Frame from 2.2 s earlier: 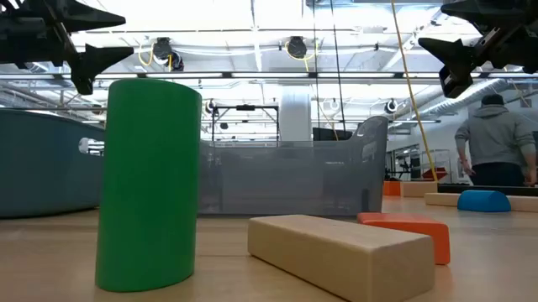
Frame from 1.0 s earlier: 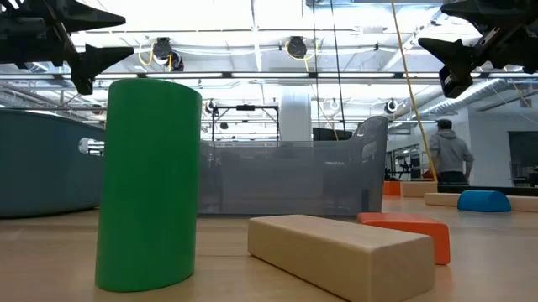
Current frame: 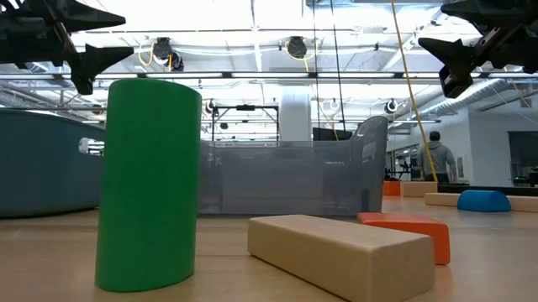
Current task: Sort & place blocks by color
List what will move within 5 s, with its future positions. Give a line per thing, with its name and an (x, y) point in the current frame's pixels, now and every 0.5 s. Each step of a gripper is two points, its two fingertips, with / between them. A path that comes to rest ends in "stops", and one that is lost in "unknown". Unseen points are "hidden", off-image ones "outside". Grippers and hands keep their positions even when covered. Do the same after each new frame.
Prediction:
robot's left gripper: (134, 48)/(125, 20) (134, 47)/(125, 20) (133, 44)/(124, 15) (126, 7)/outside outside outside outside outside outside outside outside

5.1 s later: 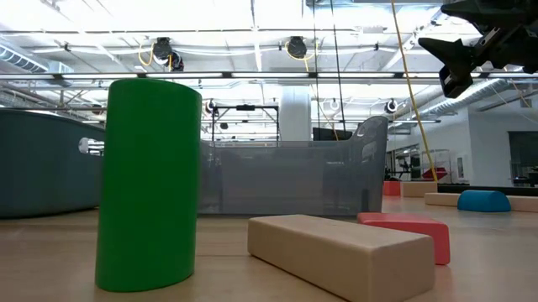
green cube block: hidden hidden hidden (8, 103) (100, 64) (155, 56) hidden hidden hidden hidden hidden
robot's left gripper: outside outside outside outside (122, 80)/(141, 48) (165, 69)/(175, 52) (133, 108)/(146, 104) (124, 136)/(138, 136) (126, 160)/(143, 158) (154, 123)/(168, 118) (187, 48)/(190, 30)

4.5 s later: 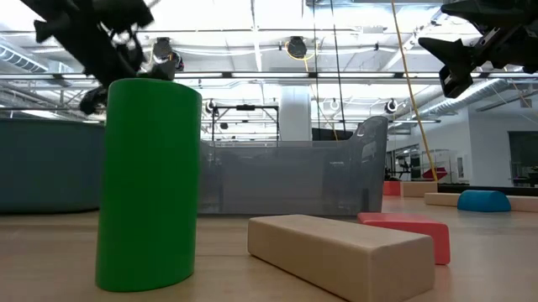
green cylinder block: (149, 185) (149, 185) (149, 185) (149, 185) (149, 185) (149, 185) (149, 185) (149, 185) (153, 185) (166, 184) (178, 184)
robot's left gripper: (154, 123)/(168, 118) (187, 48)/(190, 30) outside outside (20, 5)/outside outside (128, 37)/outside (160, 98)/(43, 39) (184, 118)/(109, 72) (190, 132)/(128, 86) (201, 135)/(154, 92)

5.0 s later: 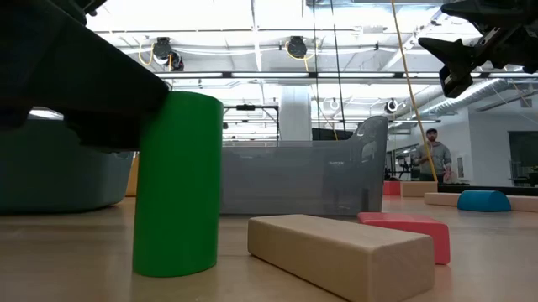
green cylinder block: (178, 184) (190, 183) (199, 180) (221, 71) (228, 0) (200, 45) hidden hidden hidden hidden hidden
robot's left gripper: (201, 135)/(154, 92) (217, 145)/(171, 109) (215, 142)/(187, 118) (225, 41)/(203, 1) outside (203, 32)/(205, 27) (151, 105)/(160, 104) (118, 143)/(130, 140) (119, 144)/(138, 141) (171, 105)/(184, 87) (182, 84)/(186, 61)
robot's right gripper: (438, 20)/(420, 50) (438, 21)/(420, 50) (438, 20)/(420, 50) (438, 21)/(420, 50) (438, 21)/(420, 50) (438, 21)/(420, 50) (438, 21)/(420, 50) (438, 21)/(420, 50) (438, 21)/(420, 50) (438, 20)/(420, 49) (428, 12)/(414, 39)

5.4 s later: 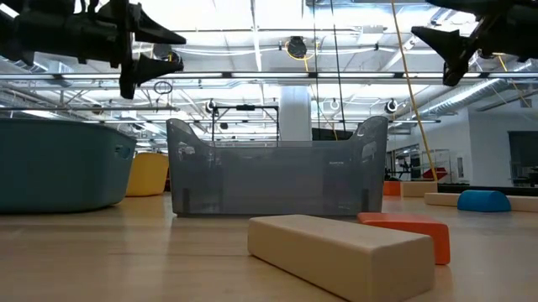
robot's right gripper: (419, 16)/(410, 42) (390, 55)/(398, 69) (364, 63)/(376, 71) (353, 106)/(366, 114) (357, 149)/(370, 154) (336, 127)/(348, 135) (345, 139)/(364, 149) (343, 163)/(367, 169) (339, 185)/(363, 191) (344, 189)/(366, 192) (362, 196)/(370, 197)

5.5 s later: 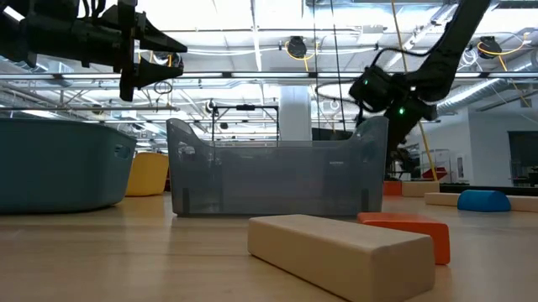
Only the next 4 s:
flat blue block: hidden (303, 115) (292, 120) hidden hidden hidden hidden hidden hidden
robot's left gripper: (184, 71)/(187, 49) (184, 72)/(187, 51) (183, 73)/(187, 51) (183, 74)/(187, 52) (182, 84)/(187, 63) (182, 83)/(186, 61) (181, 82)/(186, 60) (180, 87)/(185, 66) (180, 87)/(185, 66)
robot's right gripper: (352, 176)/(360, 178) (309, 113)/(314, 119) (301, 123)/(308, 129) (299, 121)/(311, 131) (322, 103)/(334, 113) (382, 127)/(396, 137) (441, 160)/(461, 167) (428, 171)/(446, 182) (422, 169)/(434, 176)

